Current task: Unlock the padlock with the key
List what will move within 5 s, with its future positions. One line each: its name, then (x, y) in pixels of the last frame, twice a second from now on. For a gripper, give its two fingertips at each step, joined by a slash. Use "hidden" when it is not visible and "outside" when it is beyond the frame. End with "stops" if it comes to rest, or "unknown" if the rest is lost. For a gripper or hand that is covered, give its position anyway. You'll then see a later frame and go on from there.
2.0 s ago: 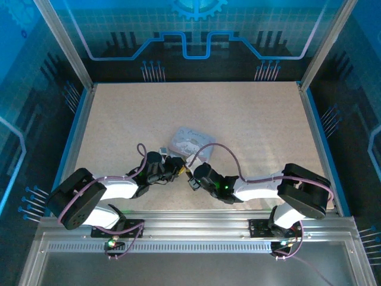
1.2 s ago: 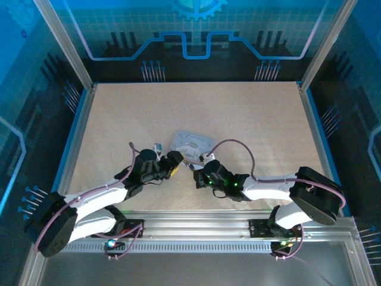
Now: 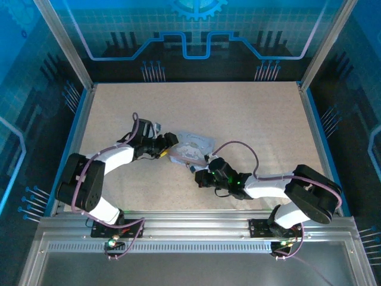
small metal key: hidden (186, 177) (186, 175) (187, 174) (188, 173) (188, 172) (188, 172) (189, 172) stops
robot's left gripper: (168, 150)/(178, 142) (173, 151)/(180, 146) (173, 154)/(180, 149) (172, 159)/(179, 154) stops
robot's right gripper: (196, 175)/(196, 175) (196, 177)/(201, 176) (201, 165)/(209, 164) (200, 159)/(207, 156) (194, 168)/(201, 166) (191, 165)/(197, 164) (191, 165)/(196, 164) (193, 164)/(194, 164) (195, 164)/(195, 164) (197, 165)/(197, 165) (199, 165)/(199, 165)

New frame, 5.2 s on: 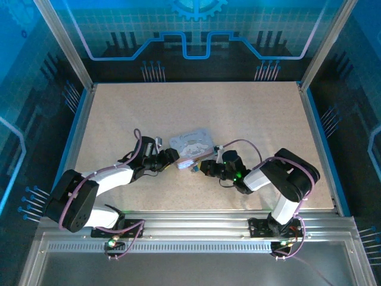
small blue padlock: (195, 168) (199, 165) (207, 166) (217, 178) (224, 192) (219, 192) stops
small metal key: (192, 171) (196, 168) (204, 169) (215, 182) (224, 198) stops
robot's left gripper: (172, 162)/(179, 157) (170, 164)/(179, 157) (162, 163)/(175, 154) (156, 162)/(170, 153) (156, 162)/(170, 153) (156, 163)/(170, 154) (155, 163)/(170, 154) (144, 151)/(159, 142) (120, 139)/(139, 131) (114, 137)/(137, 133) (115, 140)/(137, 136)
robot's right gripper: (199, 164)/(199, 164) (203, 162)/(203, 162) (210, 163)/(210, 163) (223, 178)/(223, 178) (225, 189)/(226, 189) (220, 188)/(220, 188) (219, 186)/(222, 186) (224, 165)/(235, 164) (244, 146)/(265, 144) (258, 142)/(280, 143) (252, 137)/(272, 136)

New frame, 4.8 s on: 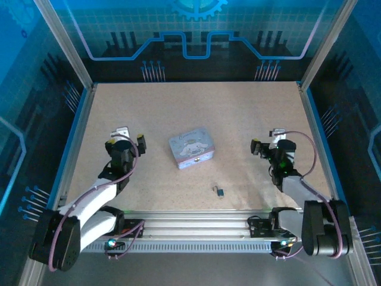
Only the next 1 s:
robot's left gripper: (115, 140)/(137, 136) (116, 139)/(137, 136) (125, 138)/(144, 137)
robot's right gripper: (256, 140)/(277, 140) (249, 137)/(269, 135) (245, 133)/(265, 130)

